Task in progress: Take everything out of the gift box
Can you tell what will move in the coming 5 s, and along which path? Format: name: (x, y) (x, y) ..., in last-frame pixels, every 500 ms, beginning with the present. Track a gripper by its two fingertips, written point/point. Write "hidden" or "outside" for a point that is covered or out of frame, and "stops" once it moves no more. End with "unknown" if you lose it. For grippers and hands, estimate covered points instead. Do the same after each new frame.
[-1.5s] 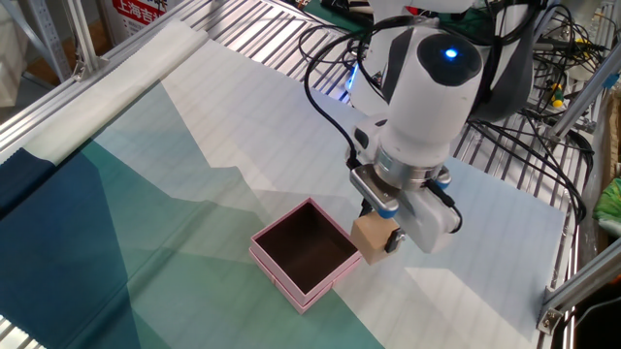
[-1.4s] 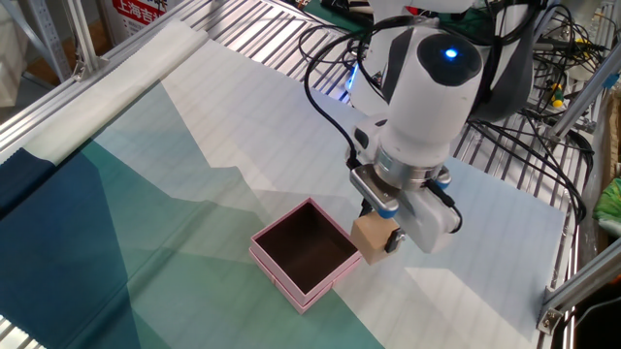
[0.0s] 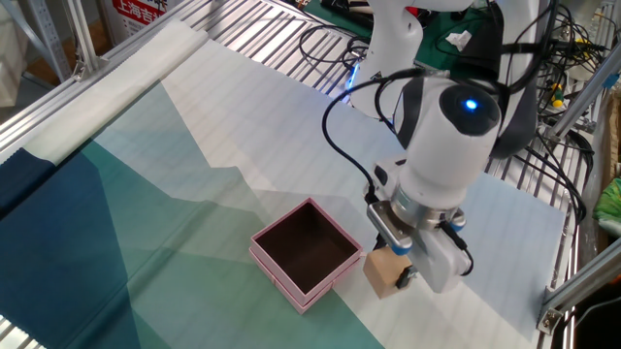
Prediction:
wooden cube: (387, 271) (386, 273) (385, 275) (384, 277) (382, 288) (379, 299) (377, 307) stops
gripper: (380, 258)/(398, 284) (378, 261)/(396, 287) (377, 261)/(395, 287) (376, 262)/(395, 288) (376, 262)/(395, 288) (373, 256)/(401, 295) (378, 244)/(410, 283) (358, 232)/(393, 269) (333, 227)/(368, 261) (316, 225)/(354, 257) (306, 227)/(345, 257)

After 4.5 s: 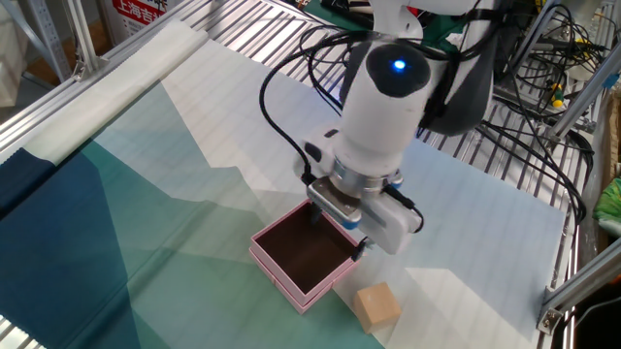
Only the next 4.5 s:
gripper: (318, 225)/(355, 257) (306, 227)/(345, 257) (292, 230)/(333, 257) (292, 230)/(333, 257) (292, 230)/(333, 257) (292, 230)/(333, 257) (322, 246)/(322, 246) (349, 252)/(349, 252) (350, 246)/(350, 246) (342, 235)/(342, 235)

